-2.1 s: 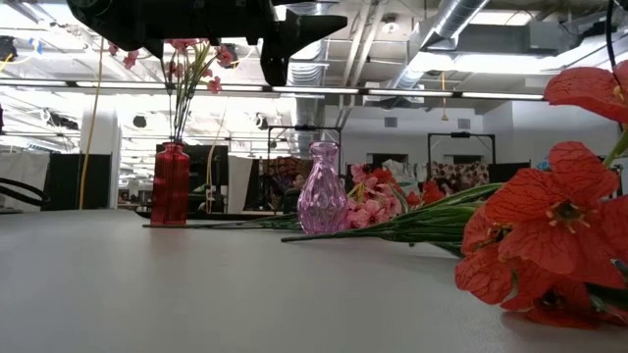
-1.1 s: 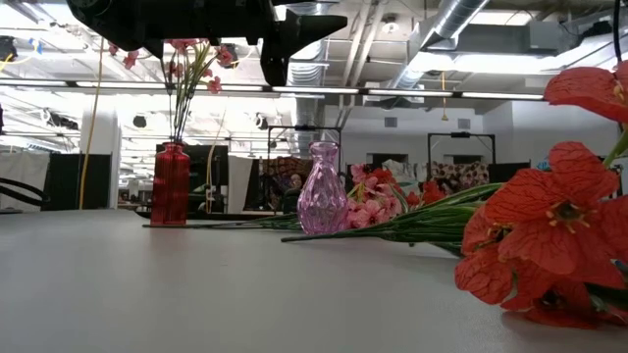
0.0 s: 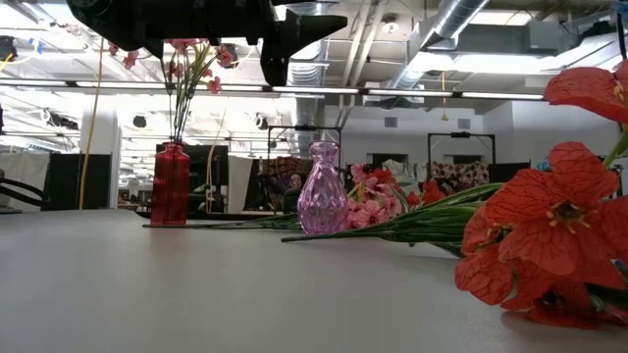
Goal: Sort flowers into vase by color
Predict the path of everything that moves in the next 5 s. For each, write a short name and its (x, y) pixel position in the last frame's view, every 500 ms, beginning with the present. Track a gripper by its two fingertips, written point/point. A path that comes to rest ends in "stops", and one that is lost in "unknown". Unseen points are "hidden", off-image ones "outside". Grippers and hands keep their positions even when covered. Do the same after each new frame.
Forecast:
pink glass vase: (323, 195) (323, 195) (323, 195) (322, 195) (315, 205) (310, 211) stops
robot's left gripper: (347, 20)/outside (347, 27)/(348, 1) (343, 62)/(344, 42) (324, 119)/(325, 113) (286, 168)/(288, 173) (289, 168)/(292, 170) (279, 183)/(291, 174) (268, 196)/(284, 182) (259, 202)/(278, 188) (268, 194)/(285, 178) (273, 210)/(290, 194)
robot's right gripper: outside outside outside outside (404, 15)/(400, 35) (403, 18)/(400, 38) (404, 19)/(400, 39) (407, 11)/(403, 35) outside/(400, 21) (390, 28)/(388, 46) (385, 47)/(383, 61)

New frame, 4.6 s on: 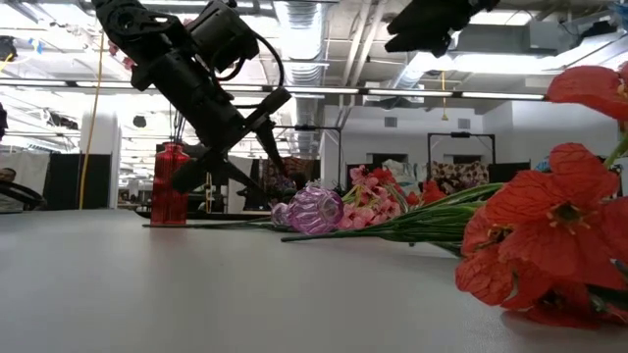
pink glass vase: (310, 211) (312, 211) (315, 211) (317, 211) (317, 211) (315, 211) (312, 211) (305, 211) (297, 211) (303, 171) (314, 152)
robot's left gripper: (268, 193)/(285, 178) (282, 214)/(299, 197) (288, 227)/(305, 210) (290, 228)/(306, 211) (292, 227)/(307, 210) (292, 226)/(307, 209) (289, 230)/(305, 213) (287, 231)/(301, 217) (294, 222)/(303, 213) (310, 171)/(316, 161) (324, 106)/(331, 99)
robot's right gripper: (388, 34)/(386, 51) (385, 46)/(383, 61) stops

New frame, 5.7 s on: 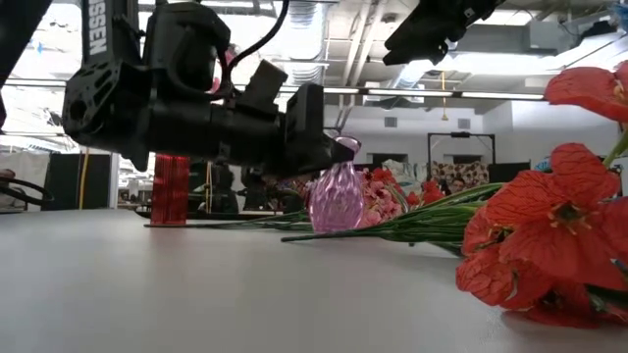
robot's left gripper: (342, 159)/(350, 155) (346, 160)/(357, 161) (344, 161)/(361, 161) (333, 140)/(348, 141) (293, 97)/(299, 97) (293, 141)/(296, 140) (292, 197)/(295, 200) (308, 213)/(311, 220) (300, 218)/(301, 222) (295, 222)/(293, 225) (293, 223)/(293, 224)

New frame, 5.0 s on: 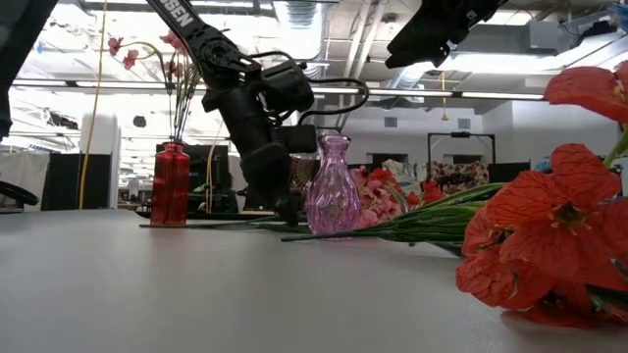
pink flower bunch: (326, 209) (323, 209) (320, 209) (313, 210) (310, 164) (291, 80) (262, 15) hidden (200, 10) (209, 16) (215, 25)
robot's left gripper: (293, 223)/(293, 224) (294, 224)/(291, 226) (290, 226)/(288, 229) (288, 226)/(288, 226) (295, 175)/(295, 175) (285, 84)/(285, 84) (264, 9)/(264, 9) outside outside (211, 4)/(211, 4) (216, 20)/(216, 20)

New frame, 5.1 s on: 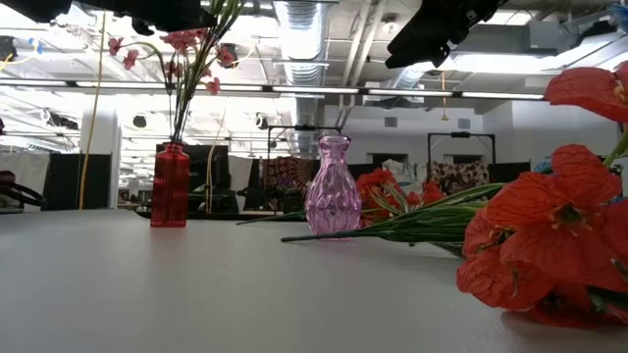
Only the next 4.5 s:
pink flower bunch: (216, 26) (211, 35) (209, 39) (203, 66) stops
robot's left gripper: (216, 22)/(216, 22) (215, 33)/(215, 33) (204, 37)/(205, 37) (187, 42)/(197, 43) (183, 32)/(194, 33) (189, 2)/outside outside (193, 4)/outside (192, 14)/(189, 3) (191, 14)/(188, 3)
robot's right gripper: (390, 52)/(388, 66) (390, 52)/(388, 66) (390, 52)/(388, 66) (390, 52)/(388, 66) (390, 52)/(388, 66) (389, 49)/(387, 65) (390, 53)/(398, 74) (426, 121)/(447, 132) (411, 179)/(434, 186) (401, 214)/(426, 219)

